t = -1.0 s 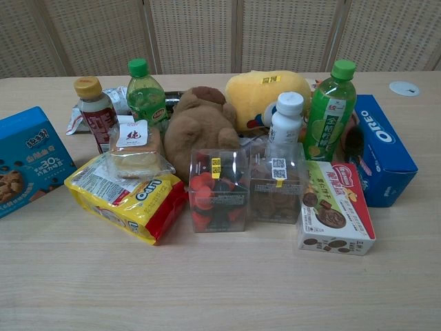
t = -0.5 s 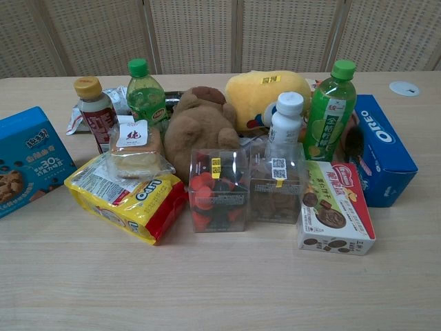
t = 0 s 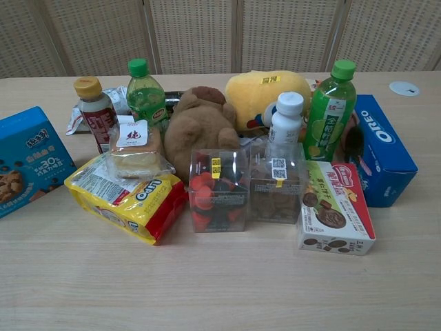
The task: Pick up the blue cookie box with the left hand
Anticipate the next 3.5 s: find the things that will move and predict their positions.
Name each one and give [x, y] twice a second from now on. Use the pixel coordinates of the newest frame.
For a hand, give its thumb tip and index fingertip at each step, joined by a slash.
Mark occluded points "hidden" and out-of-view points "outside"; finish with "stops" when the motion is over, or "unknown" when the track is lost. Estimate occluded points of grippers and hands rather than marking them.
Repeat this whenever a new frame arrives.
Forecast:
light blue chocolate chip cookie box: [25, 161] [25, 161] [25, 161] [25, 161] [25, 160] [30, 158] [26, 111] [17, 71]
left robot hand: outside outside outside outside outside [0, 164]/[14, 116] [1, 155]/[12, 103] outside

